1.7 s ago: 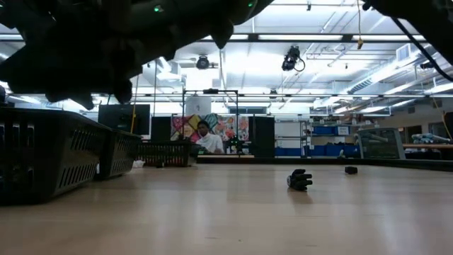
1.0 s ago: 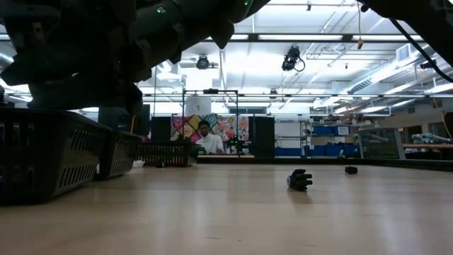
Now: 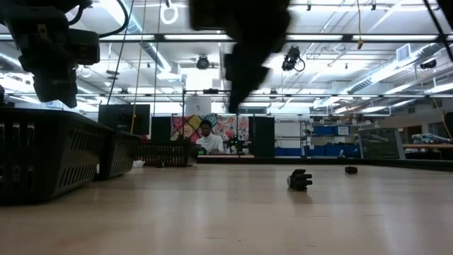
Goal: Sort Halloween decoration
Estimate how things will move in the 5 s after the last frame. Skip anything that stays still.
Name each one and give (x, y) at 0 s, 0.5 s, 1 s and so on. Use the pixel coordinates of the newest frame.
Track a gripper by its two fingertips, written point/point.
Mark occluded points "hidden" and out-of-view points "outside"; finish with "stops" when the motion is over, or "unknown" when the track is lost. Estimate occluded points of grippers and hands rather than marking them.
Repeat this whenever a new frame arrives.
black toy hand: (299, 180) (299, 180) (299, 180) (299, 180) (299, 180) (299, 180) (299, 180) (282, 167) (244, 140) (142, 81) (83, 74)
robot's left gripper: (73, 104)/(73, 104) (80, 105)/(80, 105) stops
robot's right gripper: (235, 95)/(231, 113) (322, 130)/(320, 138) (311, 137)/(331, 151) (268, 116)/(299, 139) (283, 148)/(318, 157) (293, 184)/(328, 188) (292, 190)/(312, 193) (299, 191)/(303, 192) (247, 146)/(251, 148) (147, 76)/(150, 80) (57, 73)/(62, 78)

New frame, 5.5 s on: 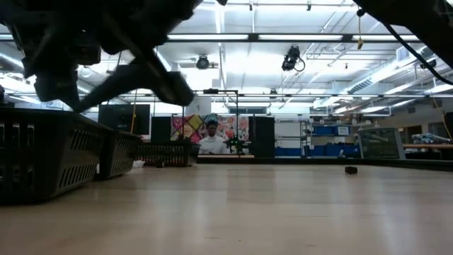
small black block: (351, 170) (351, 170) (351, 170) (351, 170) (350, 170) (343, 169) (314, 156) (229, 116) (77, 100) hidden hidden
robot's left gripper: (77, 106)/(77, 106) (77, 106)/(77, 105) (83, 106)/(83, 105) (94, 100)/(94, 100) (92, 102)/(92, 101) (89, 104)/(89, 103) (89, 104)/(89, 103) (89, 103)/(89, 103) (84, 101)/(84, 101) (78, 107)/(79, 104) (99, 110)/(104, 105)
robot's right gripper: (30, 77)/(74, 111) (197, 104)/(215, 112) (322, 143)/(335, 142) (339, 163)/(364, 164) (338, 175)/(360, 175) (343, 176)/(346, 176) (318, 164)/(321, 165) (226, 116)/(229, 119) (65, 77)/(71, 82) (23, 80)/(56, 109) (120, 58)/(140, 79)

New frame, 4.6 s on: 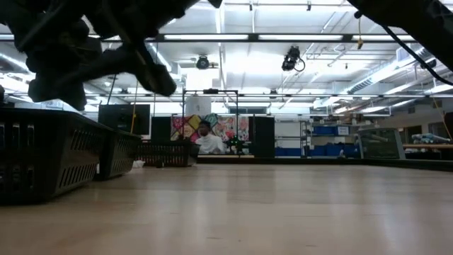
robot's left gripper: (82, 108)/(83, 104) (111, 115)/(116, 109) (140, 115)/(141, 112) (145, 106)/(147, 102) (156, 56)/(156, 49) (112, 48)/(112, 43) (69, 52)/(66, 46) (87, 83)/(87, 79) (130, 123)/(140, 119) (131, 157)/(147, 154) (127, 161)/(142, 161)
robot's right gripper: (26, 56)/(61, 89) (157, 54)/(172, 68) (213, 21)/(222, 31) (211, 32)/(219, 41) (193, 45)/(199, 60) (162, 90)/(174, 104) (147, 111)/(162, 126) (181, 102)/(195, 111) (243, 50)/(251, 56) (233, 52)/(239, 59) (221, 56)/(227, 64)

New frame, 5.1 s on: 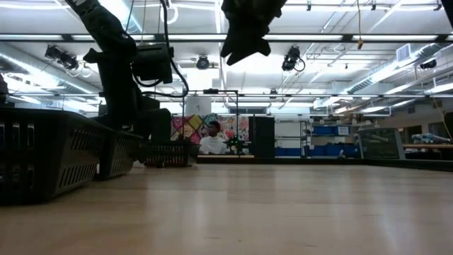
small white decoration: (137, 164) (136, 164) (135, 165) (141, 166) (146, 168) (155, 169) (154, 169) (154, 169) hidden hidden hidden
robot's left gripper: (128, 161)/(143, 161) (134, 168)/(146, 169) (137, 168)/(142, 169) (138, 161)/(142, 161) (145, 130)/(146, 129) (143, 113)/(143, 112) (139, 79)/(139, 78) (131, 59)/(131, 57) (127, 54)/(127, 52) (127, 54)/(127, 53) (124, 59)/(124, 57)
robot's right gripper: (222, 57)/(228, 64) (220, 55)/(225, 63) (220, 54)/(225, 62) (224, 57)/(230, 65) (225, 57)/(230, 64) (201, 74)/(203, 85) (172, 131)/(175, 138) (143, 160)/(150, 162) (146, 186)/(150, 184) (149, 177)/(151, 177) (164, 161)/(165, 162)

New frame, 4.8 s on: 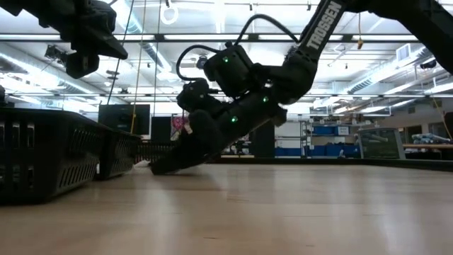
robot's left gripper: (126, 56)/(126, 54) (124, 59)/(124, 57) (123, 60)/(123, 59) (118, 65)/(118, 64) (112, 72)/(112, 71) (119, 76)/(120, 75) stops
robot's right gripper: (155, 175)/(156, 175) (161, 124)/(162, 128) (109, 90)/(111, 96) (70, 118)/(78, 125) (126, 83)/(132, 92) (169, 138)/(174, 140) (149, 154)/(163, 155) (152, 161)/(169, 162) (152, 164)/(168, 164) (156, 166)/(170, 165) (155, 167)/(164, 167)

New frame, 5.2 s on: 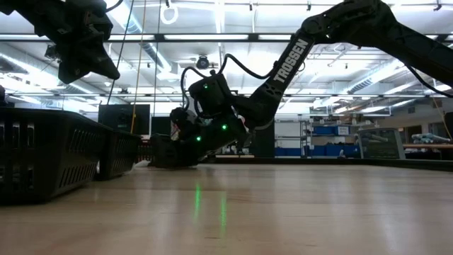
small black decoration: hidden hidden (135, 139) (124, 87) hidden hidden hidden hidden hidden hidden hidden
robot's left gripper: (118, 77)/(119, 76) (118, 77)/(118, 76) (112, 80)/(113, 78) (110, 80)/(111, 79) (106, 78)/(106, 77) (93, 70)/(93, 69) (90, 69)/(90, 67) (98, 73)/(98, 72) (113, 96)/(114, 95) (113, 90)/(114, 89) (104, 78)/(105, 77)
robot's right gripper: (156, 167)/(162, 167) (152, 167)/(156, 167) (133, 138)/(136, 139) (120, 63)/(121, 67) (63, 29)/(67, 36) (9, 87)/(28, 100) (72, 68)/(87, 85) (125, 109)/(135, 116) (142, 130)/(154, 137) (136, 138)/(148, 145) (124, 146)/(138, 150)

